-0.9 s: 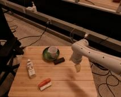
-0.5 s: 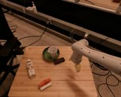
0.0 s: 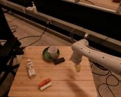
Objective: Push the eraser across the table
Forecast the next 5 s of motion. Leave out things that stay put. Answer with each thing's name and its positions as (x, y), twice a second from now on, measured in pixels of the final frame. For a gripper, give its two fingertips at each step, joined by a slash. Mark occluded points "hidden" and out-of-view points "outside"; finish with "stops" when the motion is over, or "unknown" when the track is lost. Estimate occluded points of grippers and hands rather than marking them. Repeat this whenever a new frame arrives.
black eraser: (59, 61) (59, 61) (59, 61) (59, 61) (59, 61) (59, 61) (59, 61) (59, 61) (59, 61) (59, 61) (54, 63)
robot's right gripper: (77, 71)/(70, 60) (77, 71)/(70, 60) (75, 70)/(71, 62) (74, 65)/(73, 63) (72, 62)/(72, 62) (70, 60)/(70, 59) (70, 58)/(70, 57) (70, 56)/(69, 55) (67, 57)/(67, 57) (64, 59)/(64, 58) (60, 60)/(60, 60)

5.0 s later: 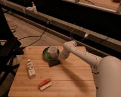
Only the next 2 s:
black eraser: (54, 63) (51, 65) (47, 66) (42, 67) (40, 67)
robot's right gripper: (60, 60)/(60, 60) (57, 63)/(57, 62) (54, 64)/(54, 63) (49, 65)/(49, 64) (43, 66)/(43, 65)

